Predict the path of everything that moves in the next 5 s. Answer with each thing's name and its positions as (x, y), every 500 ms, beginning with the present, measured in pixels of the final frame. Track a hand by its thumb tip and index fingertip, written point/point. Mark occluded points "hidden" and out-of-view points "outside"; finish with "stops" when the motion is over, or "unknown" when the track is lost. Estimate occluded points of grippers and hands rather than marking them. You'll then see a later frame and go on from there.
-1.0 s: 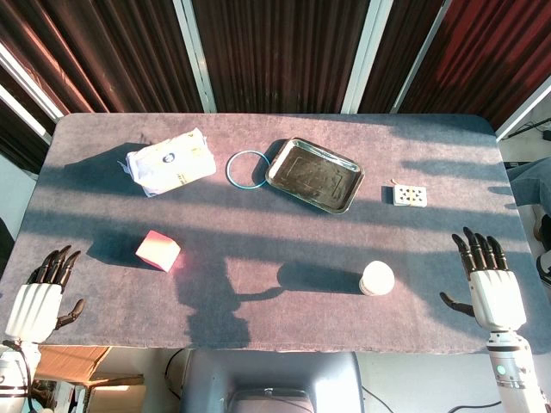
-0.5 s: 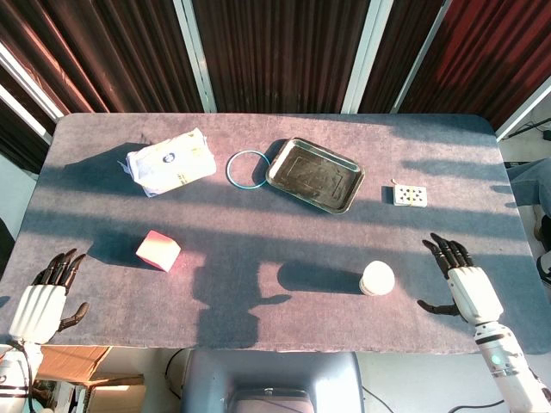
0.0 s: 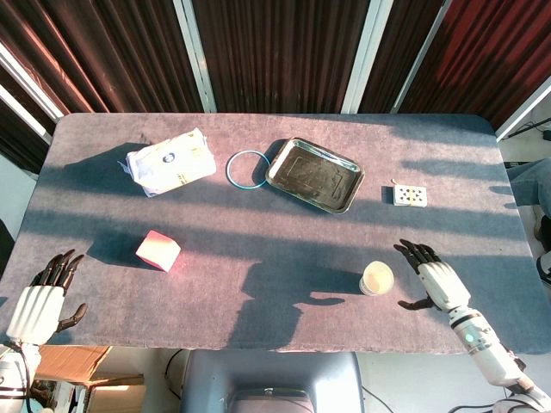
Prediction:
white paper cup: (376, 279) (376, 278) (376, 274) (384, 261) (377, 252) (365, 250) (365, 250) (364, 249) (367, 238) (361, 235) (359, 244)
right robot hand: (399, 303)/(394, 246) (377, 296)/(373, 252) (372, 288)/(371, 257) (385, 274)/(378, 244) (384, 267)/(368, 230) (381, 266)/(359, 224) (380, 261)/(366, 227) (377, 256)/(370, 230) (380, 244)/(368, 218) (378, 231)/(368, 215) (375, 240)/(352, 221)

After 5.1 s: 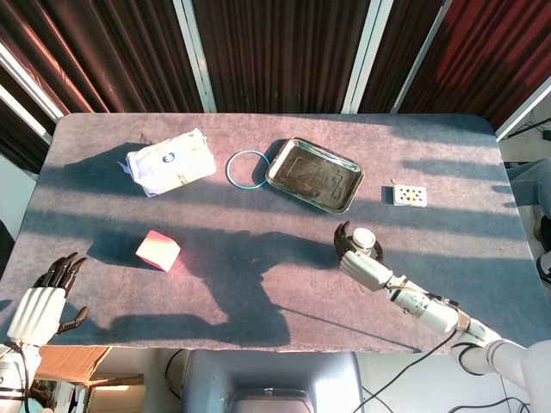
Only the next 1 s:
white paper cup: (359, 246) (346, 257) (346, 257)
right robot hand: (375, 242)/(349, 222) (358, 214)/(336, 218) (403, 248)/(401, 213)

